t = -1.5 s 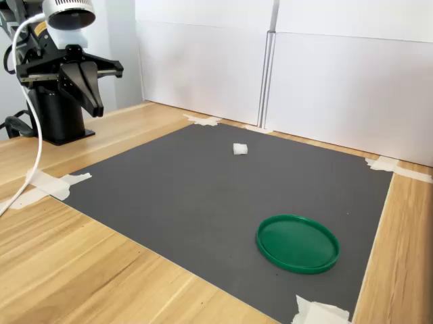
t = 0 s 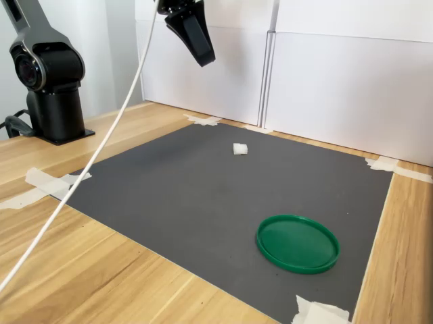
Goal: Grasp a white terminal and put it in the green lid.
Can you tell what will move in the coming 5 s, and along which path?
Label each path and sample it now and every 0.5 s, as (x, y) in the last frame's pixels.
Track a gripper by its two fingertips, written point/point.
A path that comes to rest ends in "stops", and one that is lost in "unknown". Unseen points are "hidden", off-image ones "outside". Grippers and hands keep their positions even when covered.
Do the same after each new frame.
white terminal block: (240, 148) (240, 148) (240, 148) (240, 148) (240, 148) (240, 148) (240, 148) (242, 147) (245, 142) (273, 129) (288, 159)
black robot gripper: (210, 62)/(207, 63) (214, 74)/(219, 77) (219, 85)/(230, 90) (224, 97)/(242, 103) (228, 118)/(246, 125) (231, 136)/(249, 144) (233, 142)/(250, 150) (237, 145)/(251, 152) (244, 141)/(252, 146) (272, 128)/(281, 132) (289, 157)/(298, 164)

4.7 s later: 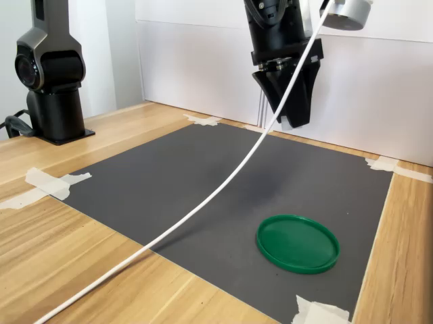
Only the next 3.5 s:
white terminal block: (290, 122) (287, 184) (288, 215) (290, 225) (293, 234) stops
black robot gripper: (290, 120)/(300, 125) (289, 182)/(297, 191) (291, 190)/(301, 198) (297, 160)/(310, 166) (302, 131)/(319, 134) (237, 35)/(237, 36) (162, 50)/(159, 51) (134, 99)/(130, 100)

